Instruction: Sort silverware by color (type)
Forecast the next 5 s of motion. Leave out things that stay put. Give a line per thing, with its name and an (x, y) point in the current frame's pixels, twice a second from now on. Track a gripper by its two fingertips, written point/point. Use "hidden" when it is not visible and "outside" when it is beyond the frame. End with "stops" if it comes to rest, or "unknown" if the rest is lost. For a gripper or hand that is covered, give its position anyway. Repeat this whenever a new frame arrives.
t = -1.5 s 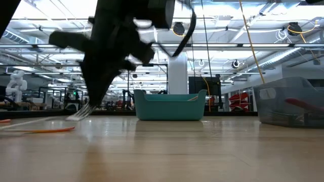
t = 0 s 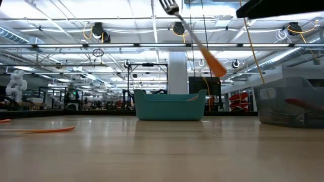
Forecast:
orange-handled fork: (194, 37) (205, 30) (216, 22) (227, 15) (223, 15) (195, 16) (177, 31) (175, 56) (177, 81) (175, 84) (172, 106)
robot's right gripper: (243, 28)/(235, 25) (220, 39)/(223, 29) (227, 37)/(231, 23) (228, 32)/(228, 30) (227, 34)/(227, 33) (212, 36)/(212, 35) (189, 44)/(189, 44) (192, 59)/(192, 59) (192, 81)/(192, 81) (183, 84)/(184, 84) (185, 76)/(187, 76)

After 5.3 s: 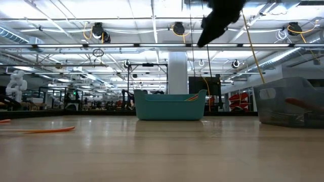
robot's left gripper: outside outside (42, 28)/(5, 24) (63, 47)/(46, 48) (19, 44)/(17, 42) outside outside outside outside outside (14, 74)/(14, 74)
robot's right gripper: (200, 47)/(197, 52) outside outside outside outside outside outside outside outside outside outside

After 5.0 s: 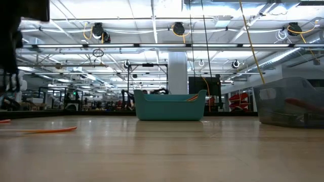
teal-handled fork: (5, 95) (72, 69) (115, 53) (128, 47) (141, 40) (154, 34) (158, 27) hidden hidden hidden hidden
robot's left gripper: (14, 74)/(14, 74) (51, 26)/(51, 26) (77, 16)/(77, 16) (102, 3)/(102, 3) (110, 1)/(110, 1) (109, 9)/(109, 8) (108, 7)/(109, 2) (108, 4)/outside (108, 4)/outside (108, 6)/outside (111, 10)/(113, 1)
robot's right gripper: outside outside outside/(244, 4) (205, 50)/(203, 48) (190, 80)/(190, 74) (190, 78)/(190, 77) (199, 70)/(199, 70) (234, 52)/(234, 52) (287, 30)/(287, 30) outside outside

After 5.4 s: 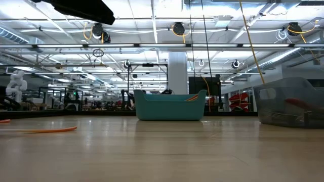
robot's left gripper: (116, 20)/(115, 16) (124, 8)/(119, 2) (128, 11)/(124, 5) (134, 16)/(131, 11) stops

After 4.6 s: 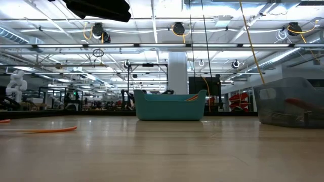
robot's left gripper: (132, 17)/(131, 10) (132, 17)/(131, 10) (132, 17)/(131, 10) (132, 18)/(131, 9) (133, 19)/(133, 11) (131, 24)/(131, 16) (79, 89)/(82, 87) (48, 89)/(47, 87) (26, 118)/(18, 126) outside outside

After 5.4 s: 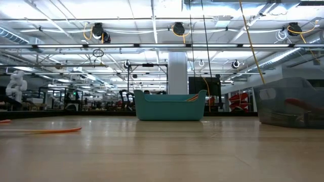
orange-handled fork: (34, 131) (35, 131) (66, 104) (104, 70) (127, 50) hidden hidden hidden hidden hidden (197, 6)
robot's left gripper: outside outside outside (46, 79)/(46, 79) (123, 22)/(123, 22) outside outside outside outside outside outside
robot's right gripper: outside outside outside outside outside outside outside (274, 13)/(255, 19) (256, 11)/(247, 14) (255, 12)/(250, 14) (247, 31)/(243, 31)

